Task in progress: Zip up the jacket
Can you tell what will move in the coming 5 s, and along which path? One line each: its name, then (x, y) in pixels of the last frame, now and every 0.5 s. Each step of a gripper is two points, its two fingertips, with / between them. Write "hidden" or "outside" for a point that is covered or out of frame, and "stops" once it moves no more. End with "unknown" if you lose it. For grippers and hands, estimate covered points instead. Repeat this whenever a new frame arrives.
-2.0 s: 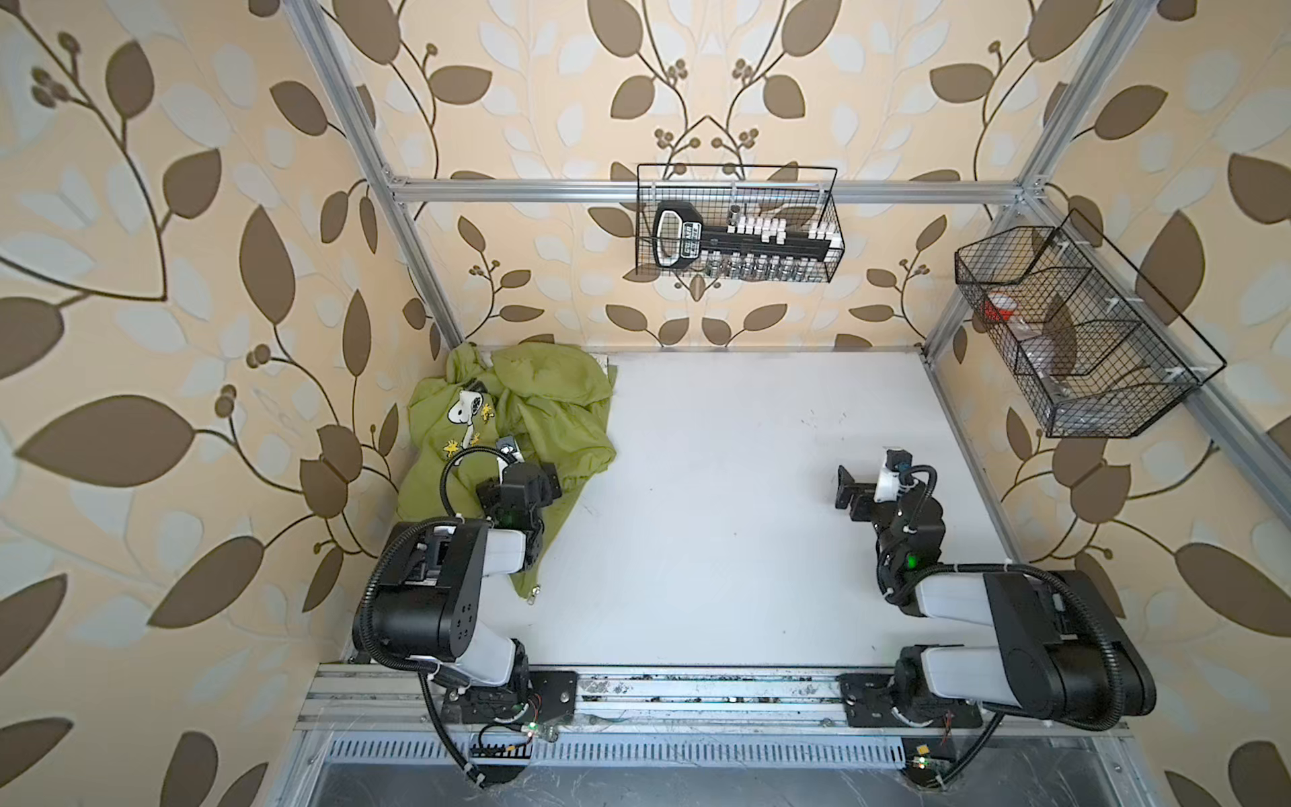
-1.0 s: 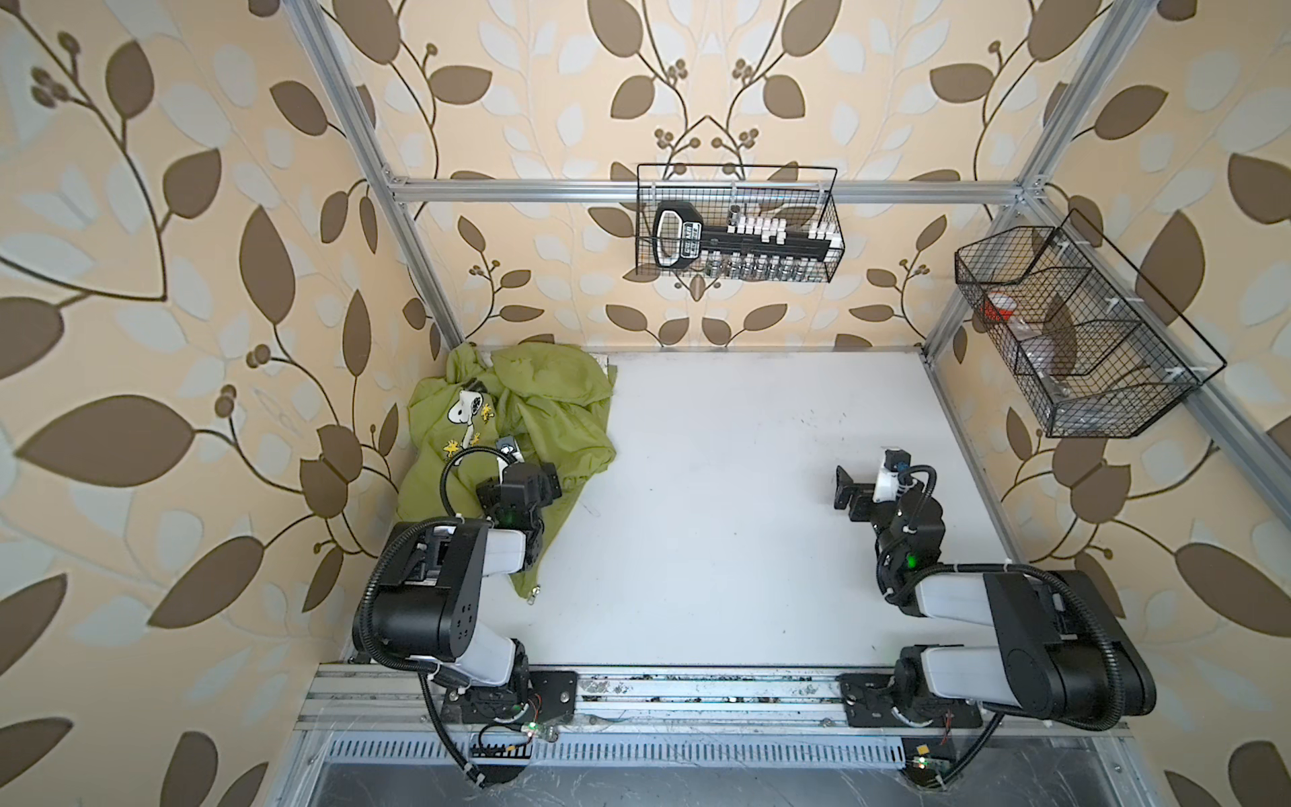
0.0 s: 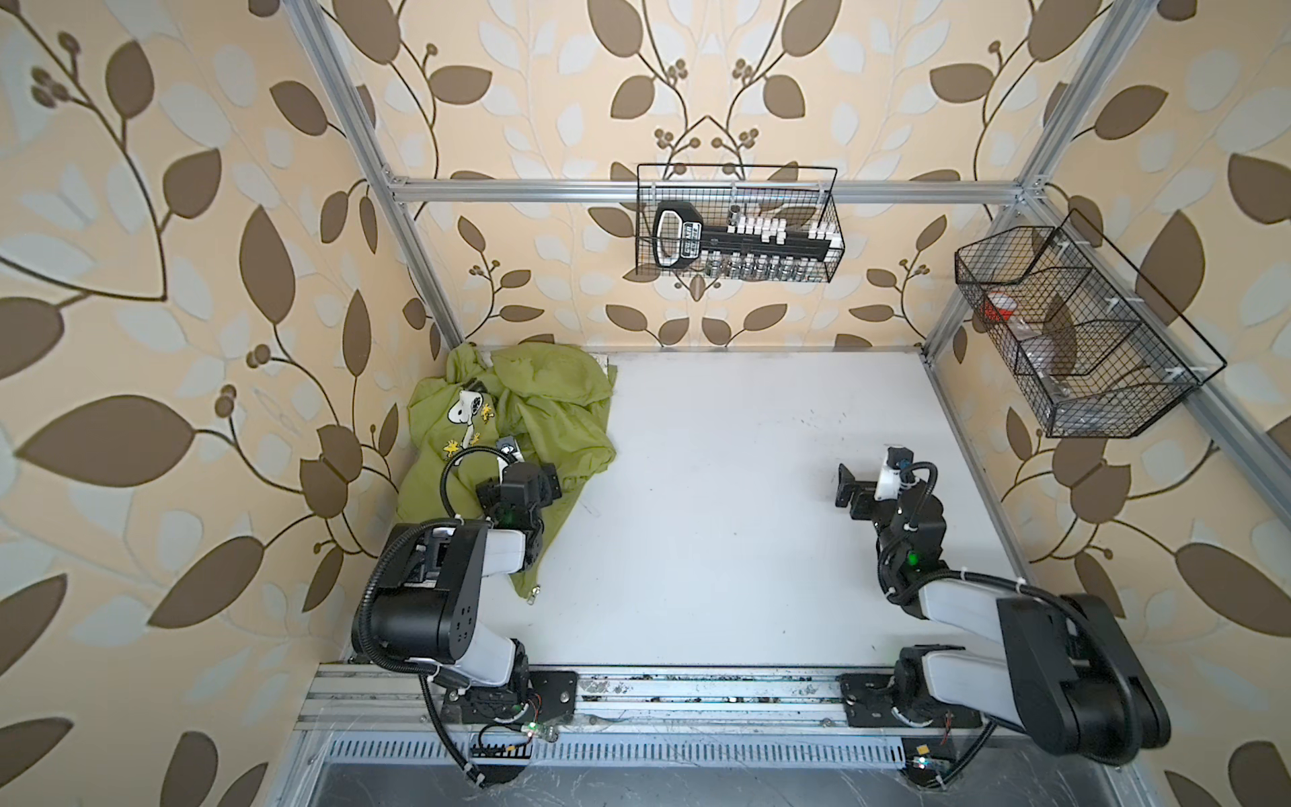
green jacket: (498, 468) (498, 468) (498, 468) (498, 468) (498, 468) (500, 470) (509, 474) (525, 482) (552, 485) (581, 486) (583, 486)
robot's left gripper: (494, 480)/(542, 466) (457, 425)/(508, 396) (492, 426)/(538, 406) (526, 455)/(561, 443) (532, 456)/(559, 445) (555, 459)/(561, 456) (595, 453)/(596, 453) (668, 458)/(669, 458) (762, 447)/(763, 447) (821, 446)/(837, 442) (746, 459)/(782, 457)
robot's right gripper: (842, 466)/(894, 468) (905, 439)/(957, 465) (806, 501)/(842, 508) (734, 560)/(770, 550) (764, 525)/(814, 524) (779, 530)/(811, 531) (769, 527)/(804, 528) (783, 516)/(820, 522) (797, 505)/(832, 516) (817, 495)/(849, 511) (814, 498)/(847, 512)

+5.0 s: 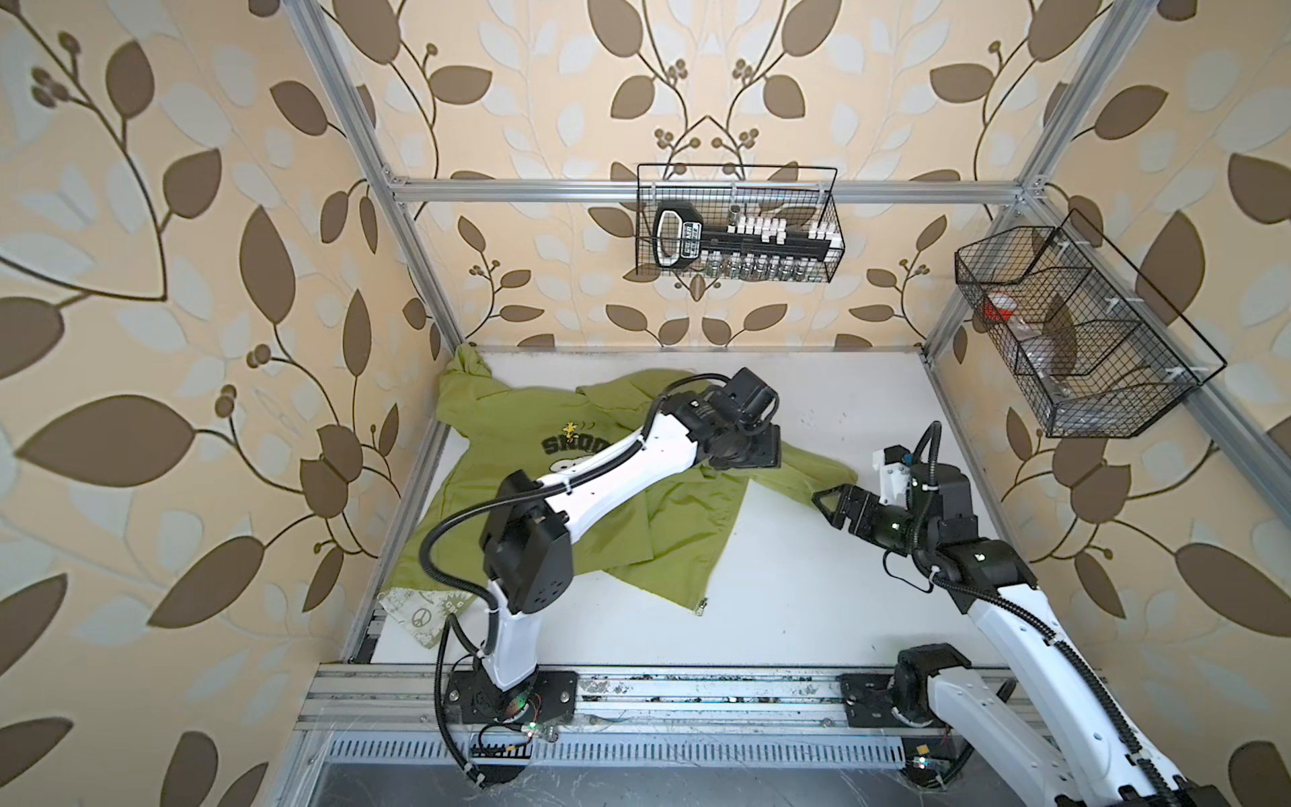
green jacket: (583, 486) (583, 486) (583, 486) (585, 486) (652, 477) (712, 500) (718, 504) stops
robot's left gripper: (746, 459)/(782, 457) (587, 471)/(643, 460) (606, 484)/(656, 486) (643, 471)/(660, 476) (739, 435)/(740, 435) (804, 445)/(805, 445) (698, 459)/(743, 462) (753, 522)/(806, 539) (755, 537)/(756, 538) (698, 529)/(699, 530) (669, 534)/(670, 535)
robot's right gripper: (814, 498)/(847, 512) (771, 516)/(810, 520) (753, 518)/(793, 520) (768, 507)/(807, 513) (799, 494)/(836, 506) (834, 482)/(869, 504) (836, 450)/(867, 474) (834, 431)/(868, 455) (820, 437)/(853, 459) (798, 419)/(832, 440) (802, 422)/(834, 444)

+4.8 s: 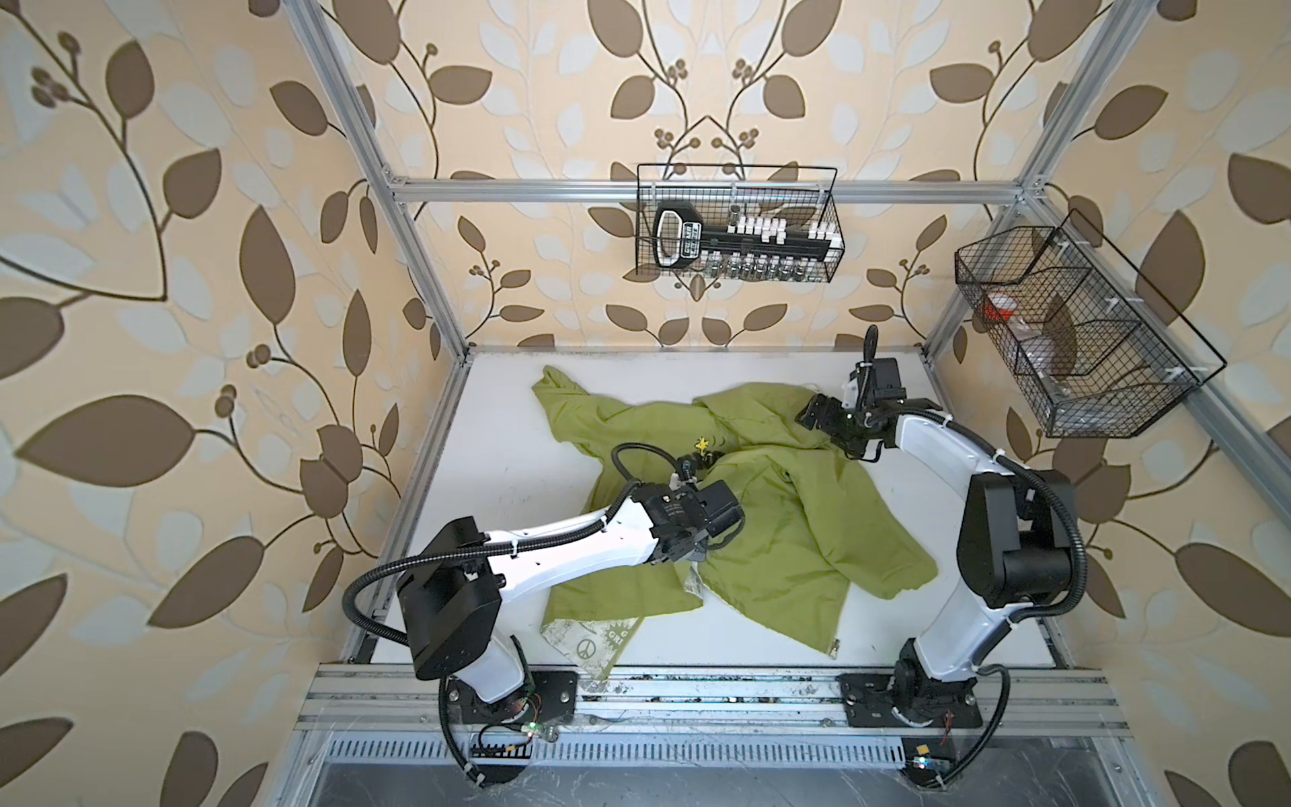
green jacket: (728, 508) (726, 508) (722, 502) (764, 466) (805, 452) (775, 482) (709, 512) (678, 520) stops
robot's left gripper: (674, 533)/(675, 533) (671, 536)/(672, 536) (680, 528)/(681, 528) (787, 522)/(788, 522) (852, 518)/(853, 519) (682, 480)/(683, 480) (597, 515)/(599, 515) (531, 531)/(569, 507) (592, 535)/(636, 529) (677, 601)/(720, 627) (639, 566)/(679, 573)
robot's right gripper: (798, 418)/(831, 438) (796, 431)/(821, 450) (808, 385)/(809, 386) (865, 290)/(866, 291) (916, 257)/(917, 258) (791, 332)/(792, 333) (697, 371)/(698, 371) (644, 389)/(671, 393) (762, 400)/(786, 409) (774, 503)/(794, 512) (757, 503)/(776, 513)

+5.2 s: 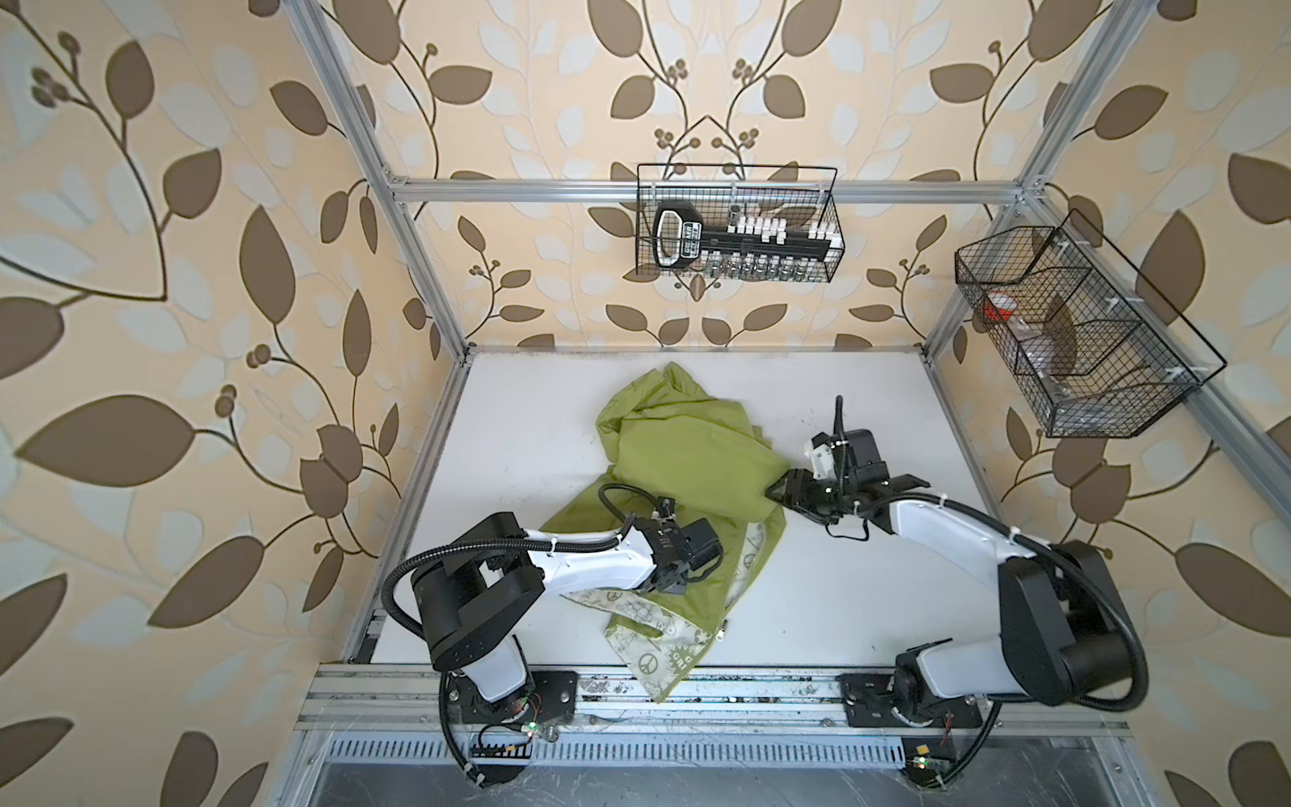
green jacket: (670, 521) (674, 510) (675, 507) (679, 488) (698, 464) (729, 467) (723, 484) (700, 509) (702, 513) stops
robot's left gripper: (644, 569)/(665, 572) (650, 558)/(651, 559) (652, 559)/(653, 560) (649, 537)/(650, 537) (639, 512)/(640, 512) (633, 515)/(634, 514) (632, 529)/(633, 529) (605, 559)/(627, 556) (615, 501)/(658, 496) (736, 483)/(780, 486) (768, 464)/(811, 469)
robot's right gripper: (767, 493)/(788, 504) (776, 540)/(791, 548) (761, 516)/(771, 521) (787, 462)/(788, 463) (802, 368)/(803, 369) (852, 373)/(853, 373) (824, 367)/(826, 368) (687, 410)/(702, 412) (775, 408)/(810, 415) (813, 514)/(841, 522) (796, 564)/(825, 574)

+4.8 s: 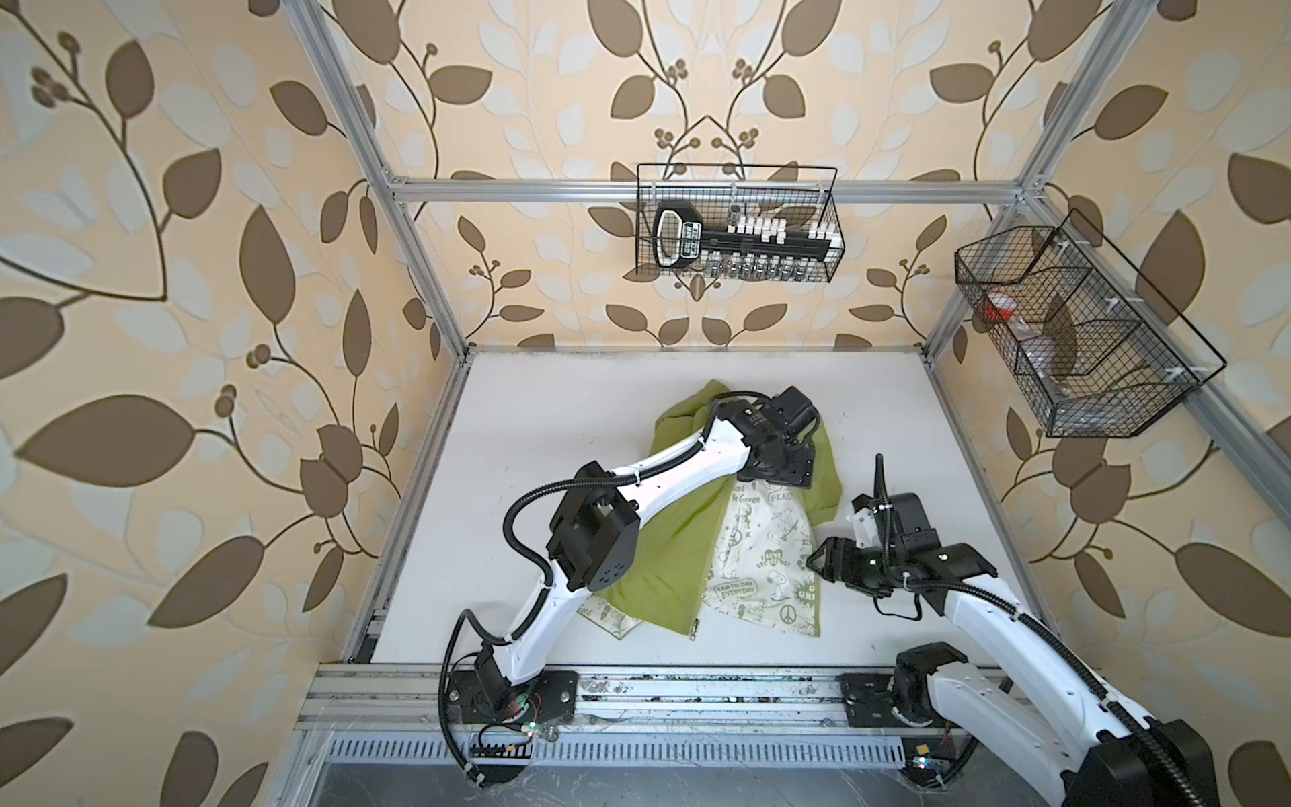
green jacket: (706, 521) (708, 518) (709, 515) (724, 502) (748, 480) (748, 486) (748, 488) (748, 488) (744, 486) (714, 490) (713, 490)
robot's left gripper: (764, 473)/(807, 478) (758, 460)/(795, 467) (769, 455)/(771, 456) (774, 362)/(775, 361) (765, 373)/(767, 372) (730, 411)/(751, 401) (650, 425)/(688, 409) (710, 502)/(751, 499) (719, 501)/(727, 500) (680, 505)/(681, 505) (682, 506)/(683, 506)
robot's right gripper: (807, 563)/(836, 574) (791, 559)/(817, 569) (798, 556)/(799, 557) (841, 450)/(842, 451) (838, 459)/(840, 459) (805, 510)/(806, 510) (799, 522)/(800, 522) (799, 521)/(801, 521) (802, 521)/(803, 521) (793, 475)/(819, 483) (772, 484)/(792, 492)

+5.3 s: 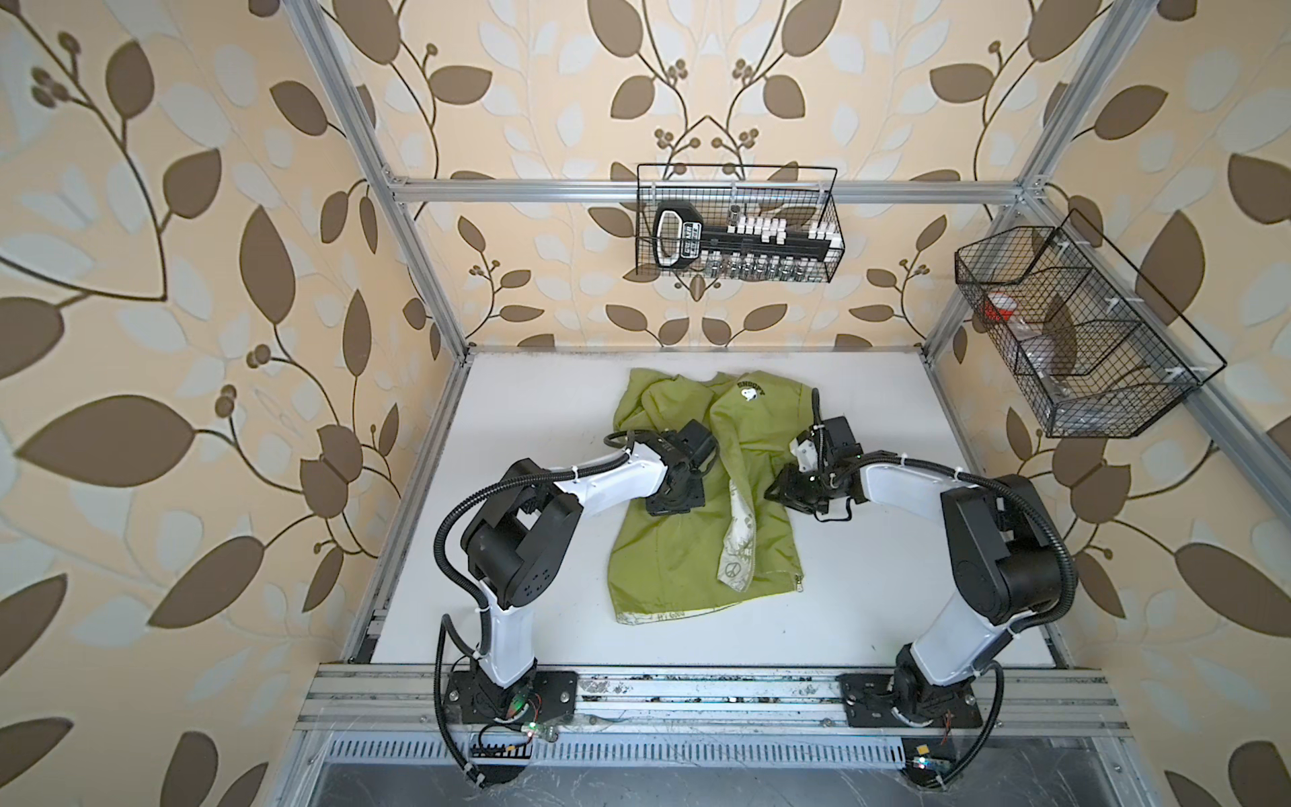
robot's left gripper: (682, 506)/(683, 506) (667, 495)/(670, 494) (656, 511)/(687, 504) (678, 509)/(687, 507) (681, 511)/(682, 511) (628, 480)/(629, 479) (565, 508)/(567, 507) (552, 523)/(583, 507) (588, 536)/(623, 520) (598, 504)/(633, 490) (626, 481)/(655, 471)
robot's right gripper: (766, 494)/(778, 500) (778, 482)/(779, 483) (777, 483)/(778, 484) (777, 485)/(778, 486) (778, 486)/(779, 486) (786, 487)/(787, 487) (803, 491)/(804, 491) (799, 504)/(817, 512) (769, 503)/(793, 506) (694, 550)/(714, 546) (682, 557)/(700, 553)

